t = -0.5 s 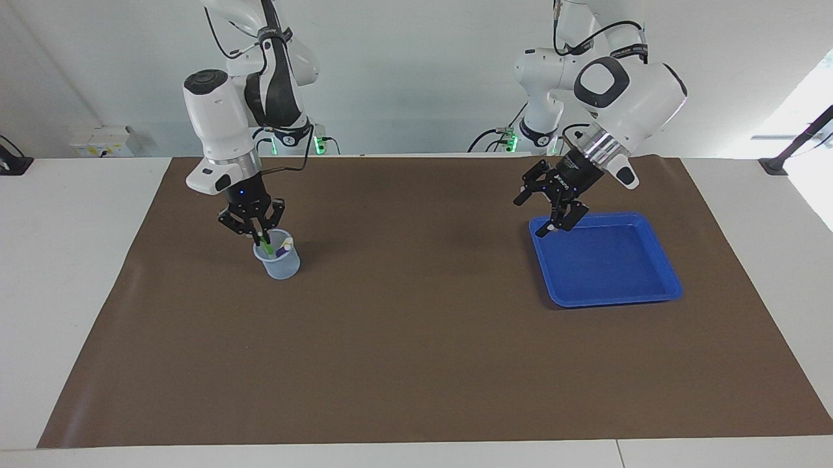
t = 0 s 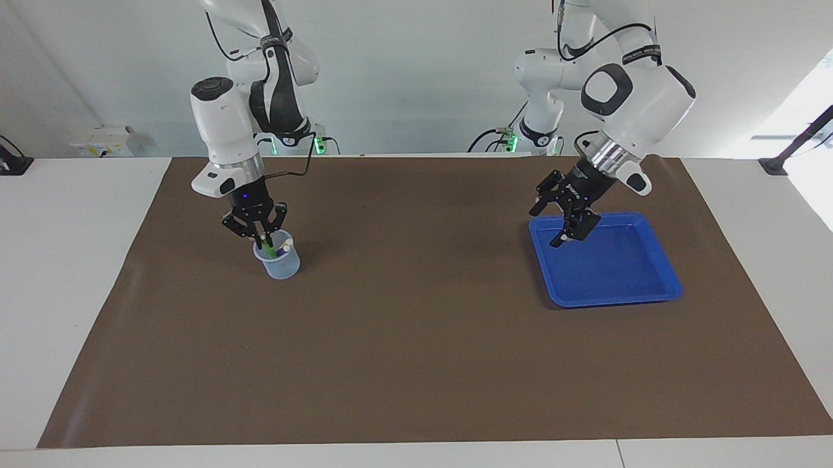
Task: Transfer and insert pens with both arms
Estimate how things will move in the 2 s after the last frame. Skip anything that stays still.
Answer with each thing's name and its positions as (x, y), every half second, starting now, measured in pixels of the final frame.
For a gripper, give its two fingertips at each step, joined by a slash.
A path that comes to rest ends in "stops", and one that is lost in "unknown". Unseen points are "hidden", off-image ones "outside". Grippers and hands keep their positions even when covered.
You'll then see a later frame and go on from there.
robot's left gripper: (552, 245)/(532, 217) (575, 235)/(571, 209) (587, 216)/(605, 195) (604, 179)/(639, 169) (607, 149)/(648, 152)
robot's right gripper: (262, 247)/(271, 245) (241, 245)/(281, 237) (216, 230)/(261, 225) (202, 202)/(248, 202) (195, 185)/(241, 185)

